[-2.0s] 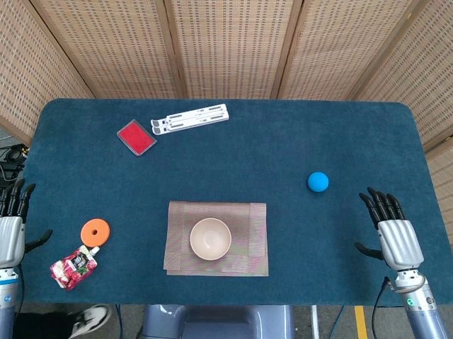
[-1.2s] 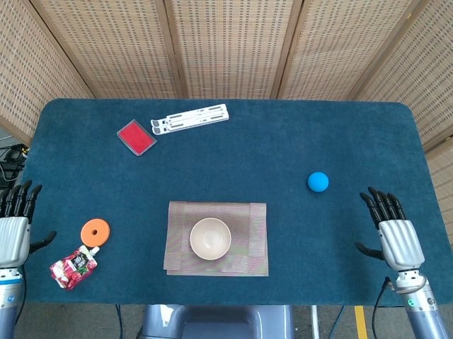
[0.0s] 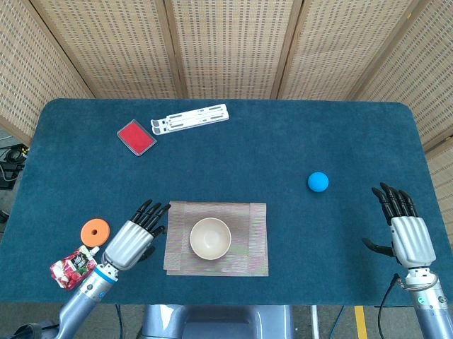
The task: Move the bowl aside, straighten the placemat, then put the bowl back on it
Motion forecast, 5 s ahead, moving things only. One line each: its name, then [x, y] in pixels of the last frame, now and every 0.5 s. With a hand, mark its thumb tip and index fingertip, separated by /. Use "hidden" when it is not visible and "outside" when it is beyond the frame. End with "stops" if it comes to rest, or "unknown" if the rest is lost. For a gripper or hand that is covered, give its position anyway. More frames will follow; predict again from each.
beige bowl: [210, 239] [210, 239] [210, 239] [195, 226] [133, 203] [88, 198] [72, 201] stops
left robot hand: [154, 249]/[164, 230] [179, 253]/[193, 237] [191, 252]/[203, 238] [178, 239]/[188, 226] [119, 221]/[124, 212] [77, 218]/[79, 212] [64, 224]/[64, 202] [78, 227]/[79, 187] [113, 237]/[121, 209] [149, 255]/[160, 235] [164, 262]/[176, 245]
right robot hand: [363, 239]/[373, 189] [368, 237]/[381, 186] [369, 236]/[383, 185] [369, 236]/[382, 186] [367, 238]/[379, 187] [366, 239]/[377, 188] [366, 239]/[377, 188] [366, 239]/[378, 188] [368, 238]/[381, 187] [370, 237]/[385, 185] [372, 236]/[387, 184]

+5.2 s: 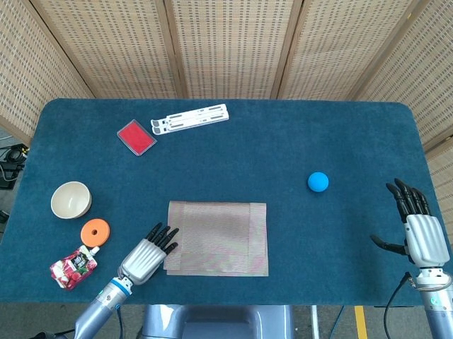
taupe woven placemat: [217, 239] [220, 237] [224, 234] [224, 233] [224, 233] [224, 233] [224, 233] [223, 231] [221, 226] [218, 216] [214, 200]
left robot hand: [166, 263]/[177, 244] [174, 262]/[187, 244] [177, 261]/[190, 244] [179, 259]/[191, 244] [179, 258]/[189, 244] [179, 257]/[186, 246] [178, 254]/[184, 244] [173, 228]/[178, 220] [168, 187]/[169, 181] [163, 148]/[164, 142] [156, 145]/[157, 125]
right robot hand: [372, 236]/[387, 184] [372, 236]/[388, 184] [372, 236]/[388, 184] [372, 236]/[388, 184] [373, 236]/[389, 184] [373, 236]/[389, 184] [373, 236]/[390, 184] [380, 232]/[400, 181] [390, 226]/[414, 176] [392, 222]/[416, 173] [393, 223]/[417, 174]

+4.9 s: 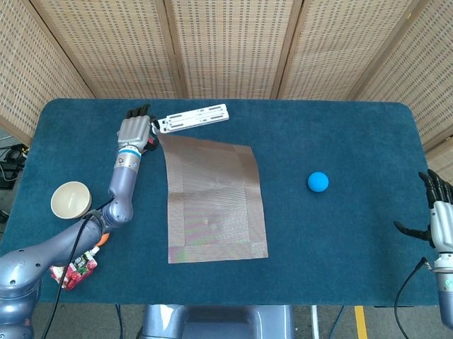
left robot hand: [156, 141]/[158, 131] [148, 161]/[147, 114] [107, 201]/[103, 149] [79, 224]/[70, 171] [67, 225]/[52, 175] [65, 225]/[50, 175] [62, 223]/[45, 173] stops
right robot hand: [395, 222]/[419, 173] [387, 227]/[408, 177] [374, 235]/[388, 184] [340, 251]/[344, 201] [294, 270]/[289, 222] [270, 268]/[263, 221] [262, 263]/[255, 218] [260, 262]/[253, 217] [258, 258]/[251, 219] [256, 252]/[249, 224] [256, 251]/[255, 238]

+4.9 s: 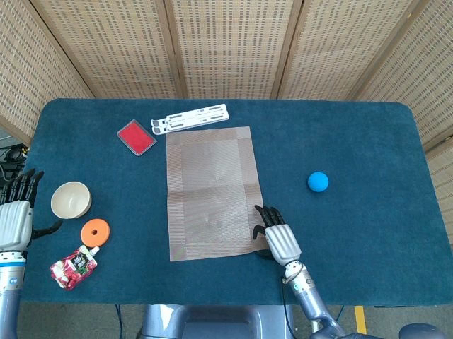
taupe woven placemat: [214, 194] [214, 194] [215, 194] [238, 206] [270, 207] [282, 202] stops
left robot hand: [62, 222]/[43, 172] [63, 222]/[45, 172] [64, 222]/[46, 173] [67, 224]/[52, 175] [72, 226]/[60, 176] [83, 224]/[75, 174] [115, 213]/[118, 168] [156, 199]/[170, 160] [182, 196]/[198, 163] [202, 194]/[214, 171] [212, 196]/[223, 177]
right robot hand: [256, 251]/[254, 238] [256, 247]/[256, 240] [258, 248]/[258, 241] [299, 246]/[299, 239] [343, 221]/[344, 215] [366, 208]/[370, 173] [379, 218]/[392, 176] [384, 220]/[400, 177] [388, 218]/[406, 175] [392, 216]/[412, 172] [394, 215]/[416, 171]

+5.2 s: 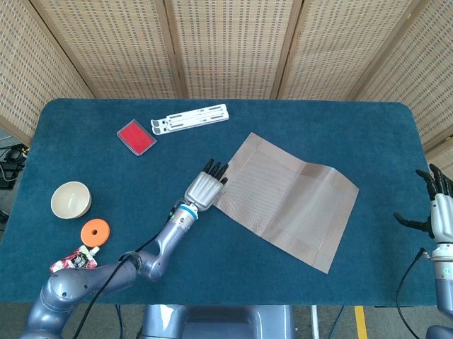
taupe woven placemat: [284, 201] [285, 201] [280, 201] [267, 203] [252, 214] [243, 221] [238, 223] [234, 224] stops
blue ball: hidden hidden hidden [315, 174] [305, 171] [304, 166] [309, 162] [314, 164] [315, 165] stops
left robot hand: [216, 196]/[226, 179] [221, 195]/[231, 179] [213, 193]/[222, 180] [196, 195]/[202, 184] [187, 229]/[194, 220] [179, 247]/[188, 238] [168, 251]/[180, 238] [147, 259]/[170, 230] [93, 242]/[102, 218] [58, 227]/[58, 217] [56, 220]/[56, 214]
right robot hand: [394, 214]/[417, 171] [395, 213]/[418, 170] [394, 214]/[416, 171] [391, 217]/[412, 172] [386, 220]/[406, 175] [384, 221]/[402, 176] [382, 222]/[400, 177] [381, 224]/[398, 178] [375, 230]/[390, 184] [372, 232]/[386, 186] [371, 233]/[385, 187]

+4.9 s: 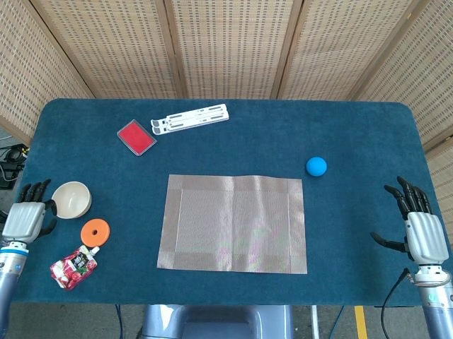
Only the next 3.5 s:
beige bowl: [71, 200] [71, 200] [78, 197] [107, 195] [170, 204] [217, 216] [230, 220] [231, 220]
left robot hand: [55, 220]/[55, 214] [60, 219]/[60, 213] [73, 219]/[74, 213] [98, 218]/[101, 210] [156, 222]/[163, 211] [201, 230]/[211, 215] [208, 233]/[220, 212] [198, 234]/[214, 203]
right robot hand: [371, 233]/[385, 186] [370, 234]/[384, 187] [370, 234]/[384, 187] [372, 233]/[386, 186] [376, 232]/[391, 184] [379, 231]/[395, 183] stops

